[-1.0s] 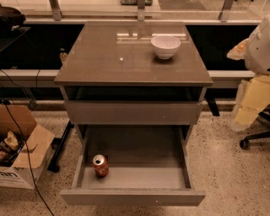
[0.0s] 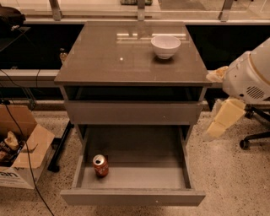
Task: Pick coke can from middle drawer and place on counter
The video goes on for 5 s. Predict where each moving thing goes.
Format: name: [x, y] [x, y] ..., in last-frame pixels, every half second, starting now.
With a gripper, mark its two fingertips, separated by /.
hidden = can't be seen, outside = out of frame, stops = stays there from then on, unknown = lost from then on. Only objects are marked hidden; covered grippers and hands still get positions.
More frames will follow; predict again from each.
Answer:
robot gripper with yellow fingers: [205, 139]/[207, 77] [195, 141]/[200, 85] [184, 143]/[194, 92] [163, 151]/[176, 104] [141, 157]/[155, 115] [131, 161]/[145, 123] [125, 162]/[139, 124] [109, 165]/[124, 130] [98, 170]/[113, 137] [94, 173]/[111, 142] [93, 172]/[108, 147]

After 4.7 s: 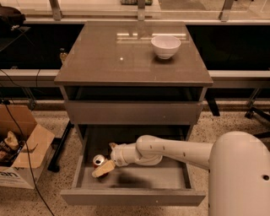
red coke can: [100, 165] [100, 164] [100, 163] [103, 159] [113, 147] [125, 126] [138, 90] [142, 67] [140, 59] [134, 55] [128, 46]
robot gripper with yellow fingers: [93, 175]/[110, 144] [93, 171]/[107, 148] [93, 168]/[103, 151] [97, 162]/[105, 149] [107, 150]/[116, 137] [119, 130]/[129, 115] [131, 94]/[143, 77] [135, 71]/[147, 52] [133, 62]/[145, 43] [126, 58]/[139, 41] [119, 49]/[132, 33]

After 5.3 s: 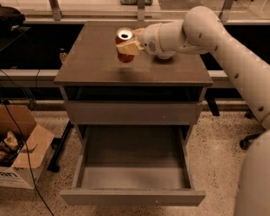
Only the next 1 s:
red coke can: [125, 45] [121, 47] [117, 51]
robot gripper with yellow fingers: [117, 47]/[129, 33] [113, 47]/[125, 35] [109, 50]/[120, 38]

